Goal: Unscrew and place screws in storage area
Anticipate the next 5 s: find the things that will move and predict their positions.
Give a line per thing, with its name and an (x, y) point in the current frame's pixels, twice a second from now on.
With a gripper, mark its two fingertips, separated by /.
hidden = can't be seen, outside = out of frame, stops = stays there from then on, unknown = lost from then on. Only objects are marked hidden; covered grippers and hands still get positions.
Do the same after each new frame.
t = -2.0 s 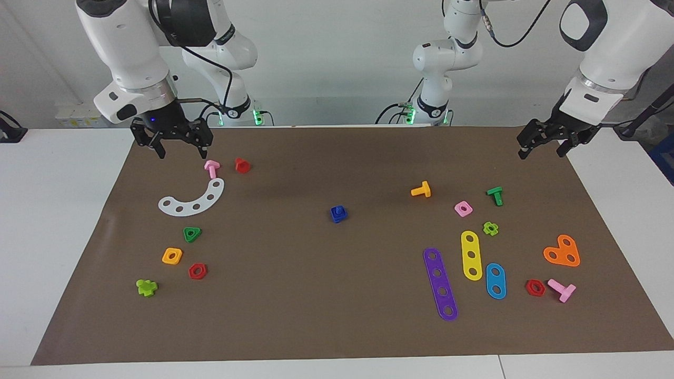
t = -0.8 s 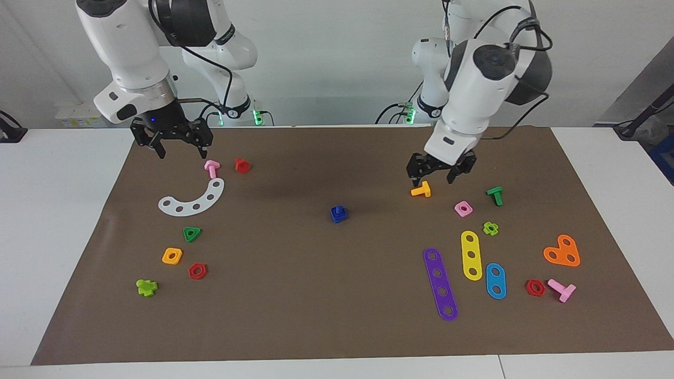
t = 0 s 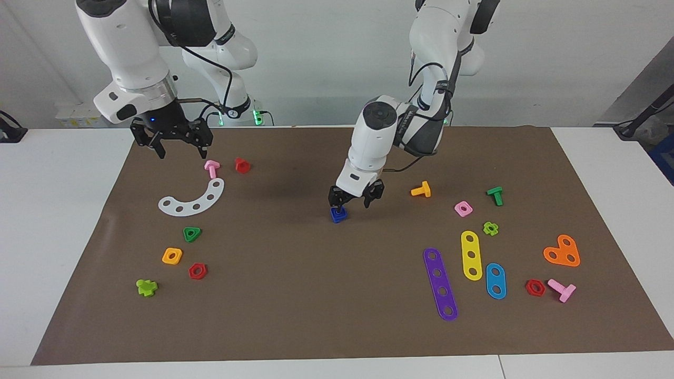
blue square nut: (338, 213) (338, 213) (338, 213) (339, 213) (341, 213) (350, 214) (386, 222) (429, 229) stops
robot's left gripper: (338, 211)/(364, 206) (328, 216)/(351, 213) (329, 216)/(348, 213) (331, 216)/(346, 214) (332, 217)/(345, 215) (340, 215)/(354, 212) (382, 226)/(396, 223) (426, 230)/(440, 230) (424, 225)/(437, 227) (425, 221)/(454, 224) (485, 196)/(515, 199)
robot's right gripper: (164, 155)/(203, 156) (164, 155)/(203, 156) (164, 155)/(203, 156) (164, 155)/(203, 156) (164, 155)/(203, 156) (164, 155)/(203, 156) (165, 154)/(203, 155) (190, 166)/(225, 166) (277, 192)/(307, 193) (314, 207)/(341, 207) (327, 217)/(350, 217)

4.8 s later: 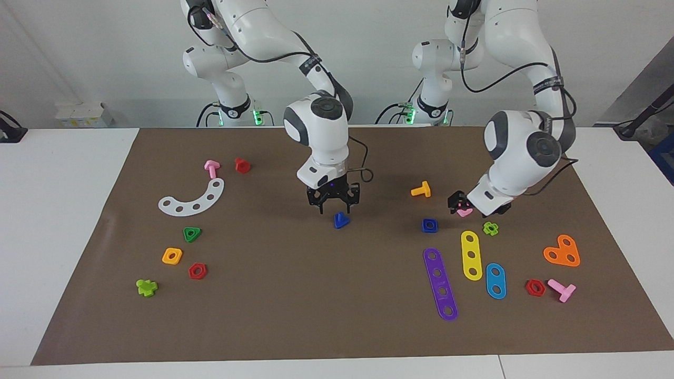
blue triangle-head screw: (341, 220) (341, 220) (342, 220) (320, 223) (269, 228) (227, 231) (222, 232) stops
robot's left gripper: (454, 211)/(483, 215) (506, 173)/(539, 176) (524, 148)/(562, 149) (519, 148)/(556, 147) (517, 149)/(553, 148) (517, 147)/(553, 146) (521, 148)/(558, 146) stops
robot's right gripper: (322, 212)/(347, 212) (332, 219)/(352, 218) (338, 219)/(347, 219) (327, 222)/(333, 222) (254, 226)/(260, 227) (221, 229)/(227, 230) (216, 231)/(221, 232) (210, 229)/(227, 232) (188, 214)/(219, 220) (159, 176)/(195, 181) (141, 145)/(179, 150)

